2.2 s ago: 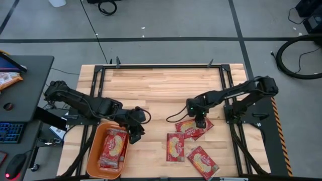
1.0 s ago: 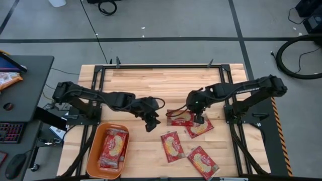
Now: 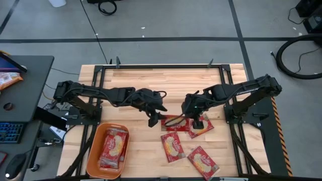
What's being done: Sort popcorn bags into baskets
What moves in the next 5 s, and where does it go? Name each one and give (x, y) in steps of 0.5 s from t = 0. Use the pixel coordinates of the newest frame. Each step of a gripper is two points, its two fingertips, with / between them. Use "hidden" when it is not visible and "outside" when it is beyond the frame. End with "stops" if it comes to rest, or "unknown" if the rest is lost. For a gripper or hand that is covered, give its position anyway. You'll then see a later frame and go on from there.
red popcorn bag: (175, 123) (170, 122) (165, 120) (143, 140) (114, 149) (107, 150) (108, 158) stops
robot's left gripper: (167, 110)/(167, 117) (164, 116)/(164, 122) (161, 120)/(161, 121) (141, 139)/(141, 139) (109, 146)/(109, 147) (99, 146)/(98, 147) (104, 137)/(101, 143) (119, 128)/(117, 135) (144, 115)/(145, 122) (140, 116)/(141, 122) (140, 114)/(141, 121)
robot's right gripper: (185, 119)/(185, 118) (178, 110)/(178, 110) (177, 114)/(177, 112) (180, 109)/(179, 100) (176, 101)/(176, 93) (174, 99)/(175, 91) (175, 102)/(175, 94) (176, 102)/(177, 94) (189, 117)/(189, 110) (201, 131)/(200, 125) (207, 134)/(205, 127)

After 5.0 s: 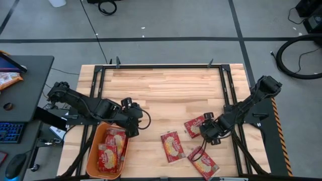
red popcorn bag: (199, 126) (198, 126) (197, 129) (187, 131) (175, 128) (174, 128) (173, 127) (173, 127) (156, 133) (116, 150) (115, 137)
robot's left gripper: (140, 114)/(141, 121) (140, 114)/(141, 121) (145, 114)/(146, 120) (155, 115)/(155, 122) (158, 118)/(157, 126) (161, 124)/(159, 132) (161, 125)/(161, 128) (159, 123)/(159, 123) (148, 127)/(148, 127) (108, 147)/(108, 148) (103, 133)/(103, 134)
robot's right gripper: (207, 134)/(205, 127) (207, 131)/(205, 126) (206, 132)/(206, 131) (197, 133)/(197, 133) (187, 130)/(187, 130) (180, 130)/(180, 130) (181, 133)/(181, 133) (179, 130)/(178, 128) (180, 115)/(178, 110) (179, 105)/(178, 100) (178, 100)/(177, 94)

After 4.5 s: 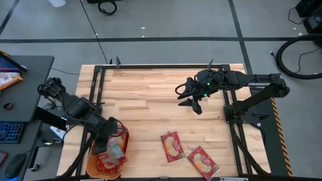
red popcorn bag: (116, 150) (115, 137) (111, 135) (108, 140) (111, 142) (112, 143) stops
red popcorn bag: (203, 163) (203, 163) (203, 163) (203, 163) (203, 163) (203, 163) (203, 163) (203, 163) (202, 161) (187, 132) (179, 109)
robot's left gripper: (108, 147)/(108, 148) (103, 133)/(103, 134) (106, 136)/(106, 136) (106, 148)/(105, 151) (108, 158)/(108, 165) (118, 150)/(118, 156) (137, 138)/(138, 144) (150, 129)/(150, 135) (148, 129)/(148, 135) (149, 129)/(149, 135) (157, 114)/(157, 119)
robot's right gripper: (179, 105)/(178, 100) (178, 100)/(177, 94) (179, 101)/(178, 95) (179, 101)/(179, 96) (179, 101)/(179, 95) (182, 114)/(181, 109) (186, 135)/(185, 129) (198, 155)/(197, 148) (204, 157)/(203, 151) (187, 126)/(188, 120) (185, 117)/(186, 112)

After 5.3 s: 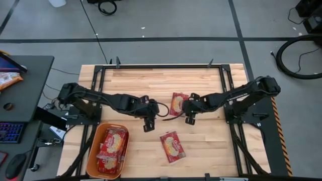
red popcorn bag: (179, 105) (178, 105) (178, 105) (177, 105) (173, 107) (167, 110) (162, 112) (159, 115) (156, 116) (131, 136) (113, 141)
robot's left gripper: (155, 112)/(156, 118) (149, 122)/(150, 128) (146, 125)/(148, 130) (145, 129)/(146, 134) (150, 120)/(152, 126) (157, 113)/(158, 123) (158, 109)/(160, 119) (160, 112)/(161, 121) (158, 118)/(158, 119) (140, 131)/(140, 133) (110, 135)/(110, 137)
robot's right gripper: (184, 113)/(185, 108) (186, 107)/(184, 103) (187, 109)/(184, 106) (184, 109)/(183, 109) (179, 109)/(179, 108) (172, 111)/(172, 111) (173, 118)/(173, 118) (168, 117)/(168, 117) (166, 118)/(165, 116) (168, 108)/(168, 99) (170, 111)/(170, 101)

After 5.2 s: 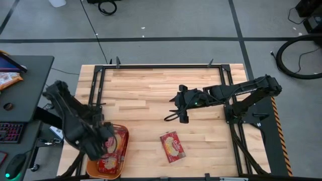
red popcorn bag: (173, 147) (173, 147) (173, 147) (173, 147) (172, 147) (169, 144) (167, 137) (165, 133) (164, 131) (158, 128) (153, 131)
robot's left gripper: (110, 133)/(110, 135) (107, 143)/(108, 150) (119, 137)/(120, 146) (125, 130)/(127, 138) (128, 128)/(129, 137) (128, 128)/(129, 137) (137, 130)/(139, 138) (148, 123)/(154, 131) (151, 118)/(157, 126) (155, 121)/(159, 128) (156, 127)/(156, 128)
robot's right gripper: (170, 111)/(170, 102) (170, 112)/(170, 103) (170, 132)/(168, 124) (177, 147)/(179, 140) (177, 151)/(181, 146) (176, 144)/(176, 144) (173, 135)/(173, 135) (172, 127)/(172, 127) (171, 127)/(171, 127) (163, 124)/(163, 123) (163, 127)/(163, 126)

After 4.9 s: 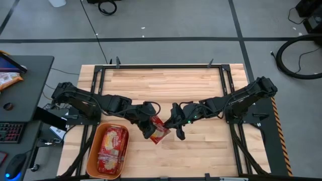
red popcorn bag: (157, 129) (138, 137) (120, 144) (109, 149) (109, 154) (109, 161) stops
robot's left gripper: (156, 126)/(157, 128) (138, 140)/(139, 141) (107, 146)/(107, 147) (109, 142)/(109, 143) (110, 137)/(109, 143) (112, 129)/(113, 135) (125, 108)/(125, 109) (120, 94)/(120, 95) (117, 93)/(117, 93) (120, 95)/(120, 95) (124, 95)/(124, 95)
robot's right gripper: (163, 126)/(163, 125) (163, 123)/(163, 119) (163, 122)/(163, 118) (165, 128)/(165, 124) (165, 127)/(164, 123) (164, 124)/(164, 121) (171, 103)/(172, 101) (187, 88)/(188, 87) (191, 93)/(191, 93) (196, 97)/(197, 97) (197, 103)/(197, 103)

